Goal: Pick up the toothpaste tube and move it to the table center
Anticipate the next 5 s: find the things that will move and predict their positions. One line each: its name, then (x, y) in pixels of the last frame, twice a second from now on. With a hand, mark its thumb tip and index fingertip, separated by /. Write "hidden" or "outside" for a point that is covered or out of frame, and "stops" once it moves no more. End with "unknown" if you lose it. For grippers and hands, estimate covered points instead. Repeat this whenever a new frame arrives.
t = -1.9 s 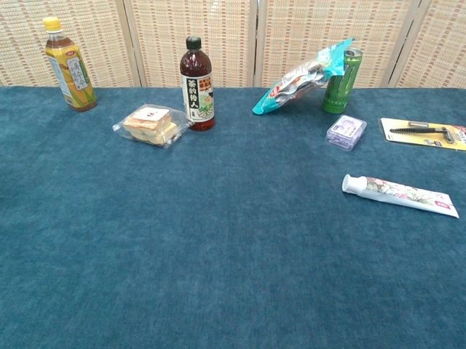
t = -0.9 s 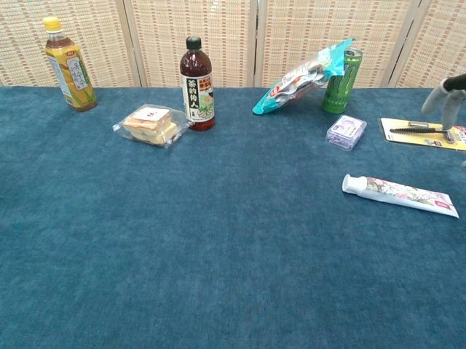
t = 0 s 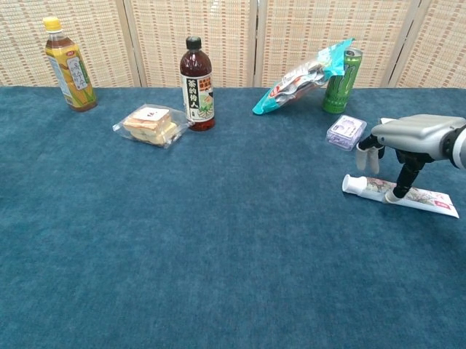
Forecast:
white floral toothpaste tube: (399, 194) (400, 197) (400, 197) (404, 199) (394, 197) (373, 182) (333, 149) (286, 136) (259, 132) (249, 133) (250, 131)
left robot hand: outside outside outside outside outside outside (5, 117)/(29, 50) (34, 125)/(86, 57) (72, 141)/(135, 77) (101, 160)/(175, 97) (109, 165)/(183, 103)
right robot hand: (384, 201)/(361, 169) (387, 213)/(364, 180) (386, 212)/(368, 184) (386, 207)/(374, 185) (373, 201)/(363, 181) (351, 183)/(339, 164) (313, 152)/(297, 133) (267, 141)/(249, 122) (238, 137)/(220, 119) (227, 138)/(211, 120) (228, 136)/(212, 119)

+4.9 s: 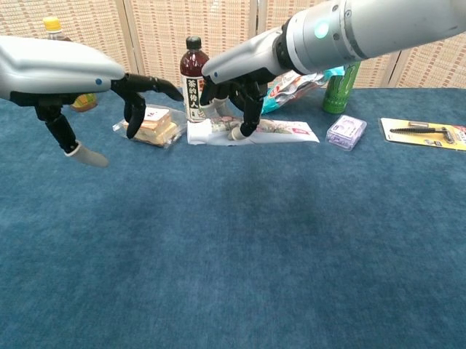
white floral toothpaste tube: (250, 132) (247, 130) (244, 133) (245, 132) (245, 126) (245, 125) (244, 125) (246, 119) (279, 148) (269, 184) (265, 192)
left robot hand: (108, 164)/(183, 100) (113, 172)/(185, 117) (116, 181)/(189, 129) (112, 185)/(185, 135) (111, 191)/(181, 142) (108, 196)/(177, 151) (107, 201)/(173, 159) (106, 199)/(175, 154) (69, 173)/(135, 122) (50, 169)/(116, 114) (27, 152)/(82, 94)
right robot hand: (229, 136)/(213, 119) (225, 135)/(212, 118) (221, 138)/(206, 121) (219, 140)/(205, 123) (217, 137)/(204, 122) (216, 135)/(203, 120) (215, 134)/(202, 119) (218, 127)/(206, 111) (252, 156)/(240, 140) (261, 165)/(235, 148) (315, 138)/(282, 103)

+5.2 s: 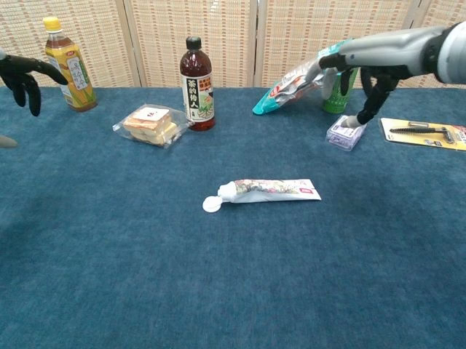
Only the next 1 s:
right robot hand: (341, 124)/(307, 81) (465, 87)/(460, 44) outside

